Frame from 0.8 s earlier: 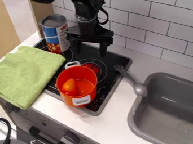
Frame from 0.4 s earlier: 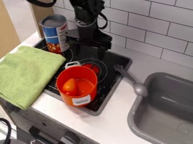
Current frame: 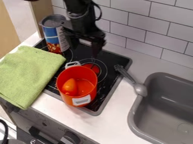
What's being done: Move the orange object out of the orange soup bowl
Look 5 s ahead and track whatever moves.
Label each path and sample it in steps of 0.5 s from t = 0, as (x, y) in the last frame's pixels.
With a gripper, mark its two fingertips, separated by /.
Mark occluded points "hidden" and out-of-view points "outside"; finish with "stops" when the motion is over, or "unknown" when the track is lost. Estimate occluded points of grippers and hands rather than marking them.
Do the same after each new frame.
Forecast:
orange toy carrot: (70, 88) (70, 88) (70, 88) (70, 88) (70, 88) (68, 88) (70, 89) (72, 90) (73, 77) (61, 60) (47, 47)
black robot gripper: (74, 49)/(95, 57) (67, 59)/(84, 69) (62, 66)/(77, 77) (63, 71)/(79, 82) (63, 75)/(80, 87) (61, 79)/(78, 91) (64, 84)/(79, 95) (69, 86)/(81, 95) (69, 72)/(82, 84) (57, 56)/(71, 66) (43, 44)/(57, 52)

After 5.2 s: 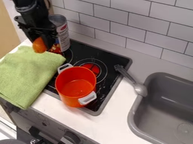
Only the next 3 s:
orange toy carrot: (40, 44) (31, 55) (43, 51) (56, 53) (69, 54) (73, 57) (74, 59)
black robot gripper: (36, 43)/(49, 50) (27, 51)/(40, 59) (40, 48)/(52, 55) (52, 50)/(64, 57) (65, 52)/(76, 59) (65, 54)/(81, 60) (65, 49)/(83, 59)

